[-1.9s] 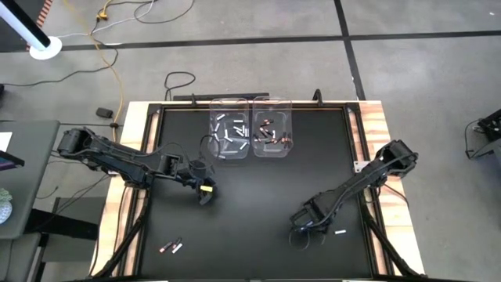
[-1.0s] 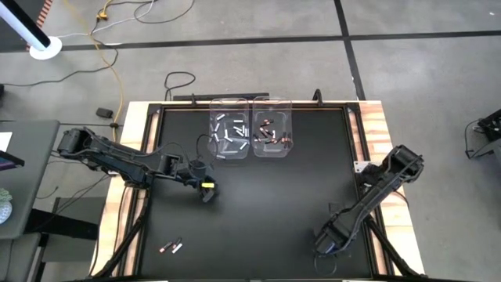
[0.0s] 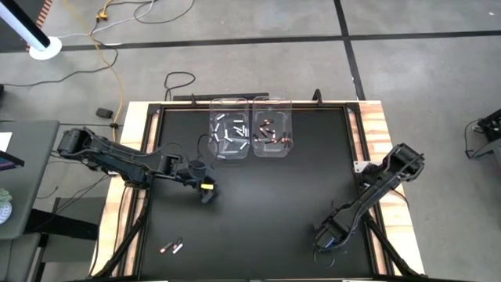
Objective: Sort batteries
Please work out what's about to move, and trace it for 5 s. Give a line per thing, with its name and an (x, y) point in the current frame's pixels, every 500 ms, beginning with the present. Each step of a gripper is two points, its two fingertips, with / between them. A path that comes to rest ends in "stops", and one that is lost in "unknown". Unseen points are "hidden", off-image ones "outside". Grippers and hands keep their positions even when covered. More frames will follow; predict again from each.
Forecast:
robot's left gripper: (217, 184)/(218, 187) (217, 183)/(218, 187) (217, 183)/(217, 188) (213, 186)/(214, 191) (206, 184)/(207, 188) (205, 170)/(208, 174) (204, 168)/(207, 171) (204, 168)/(207, 171) (204, 168)/(207, 171) (203, 167)/(208, 172) (197, 174)/(201, 180)
robot's right gripper: (340, 231)/(340, 226) (339, 229)/(339, 228) (324, 229)/(325, 228) (267, 208)/(268, 207) (232, 135)/(233, 134) (223, 111)/(224, 110) (230, 129)/(231, 127) (232, 130)/(232, 128) (232, 132)/(234, 127) (233, 126)/(237, 118) (248, 120)/(253, 113)

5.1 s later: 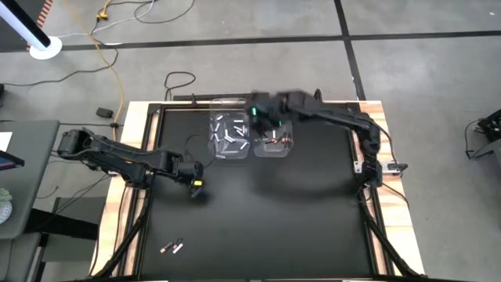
robot's left gripper: (194, 176)/(198, 182) (190, 187)/(194, 194) (182, 194)/(187, 200) (167, 219)/(173, 225) (162, 244)/(168, 251) (159, 246)/(163, 254) (159, 246)/(163, 253) (161, 247)/(163, 249) (162, 246)/(164, 249) (175, 230)/(177, 232) (214, 185)/(216, 187)
robot's right gripper: (252, 128)/(257, 121) (273, 194)/(279, 188) (299, 223)/(304, 218) (315, 243)/(319, 236) (317, 245)/(321, 239) (317, 245)/(321, 238) (315, 240)/(319, 233) (315, 240)/(319, 233) (315, 240)/(319, 234) (315, 241)/(319, 234) (309, 231)/(313, 224)

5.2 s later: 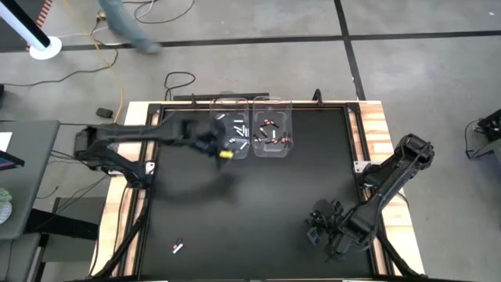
robot's left gripper: (229, 159)/(231, 161) (264, 117)/(265, 120) (270, 127)/(271, 129) (272, 127)/(272, 130) (272, 124)/(272, 130) (270, 120)/(272, 125) (266, 113)/(269, 119) (256, 156)/(258, 162) (214, 193)/(218, 198) (183, 223)/(186, 226) (173, 230)/(178, 233)
robot's right gripper: (305, 221)/(310, 216) (299, 211)/(306, 208) (295, 208)/(302, 205) (296, 203)/(302, 200) (296, 201)/(303, 199) (296, 202)/(303, 200) (300, 211)/(306, 208) (306, 222)/(312, 217) stops

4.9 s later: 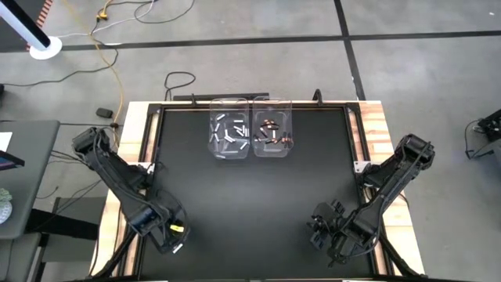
white battery: (178, 248) hidden hidden hidden hidden hidden hidden (195, 215) stops
robot's left gripper: (174, 228)/(178, 230) (175, 237)/(179, 240) (177, 244)/(181, 248) (177, 240)/(181, 244) (183, 226)/(186, 229) (194, 213)/(197, 217) (196, 210)/(200, 213) stops

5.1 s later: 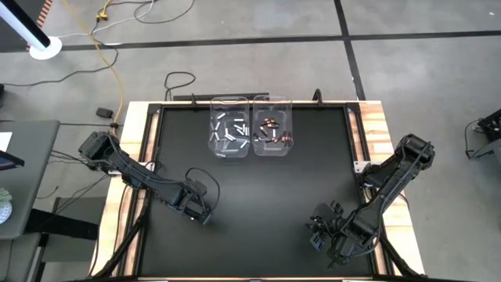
black and copper battery: hidden hidden hidden hidden hidden (207, 210) (221, 190) hidden hidden hidden hidden
robot's left gripper: (196, 208)/(200, 211) (195, 207)/(198, 210) (191, 207)/(195, 211) (190, 208)/(192, 210) (190, 209)/(191, 210) (195, 202)/(196, 203) (223, 170)/(224, 171) (252, 122)/(252, 124) (267, 121)/(268, 122) (273, 128)/(273, 130) (275, 131)/(275, 133)
robot's right gripper: (306, 226)/(311, 219) (306, 226)/(311, 219) (306, 226)/(310, 220) (306, 226)/(310, 220) (306, 226)/(311, 219) (305, 225)/(310, 219) (299, 215)/(305, 210) (292, 203)/(299, 200) (289, 195)/(296, 193) stops

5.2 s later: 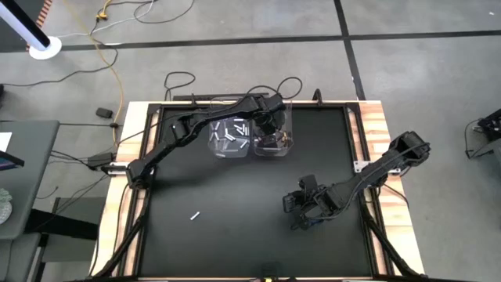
robot's left gripper: (275, 131)/(275, 133) (273, 127)/(274, 132) (268, 122)/(269, 126) (262, 151)/(263, 156) (218, 186)/(220, 191) (203, 198)/(206, 205) (196, 204)/(200, 211) (194, 213)/(198, 220) stops
robot's right gripper: (288, 194)/(295, 193) (288, 194)/(295, 192) (289, 200)/(295, 196) (295, 213)/(301, 208) (297, 216)/(302, 210) stops

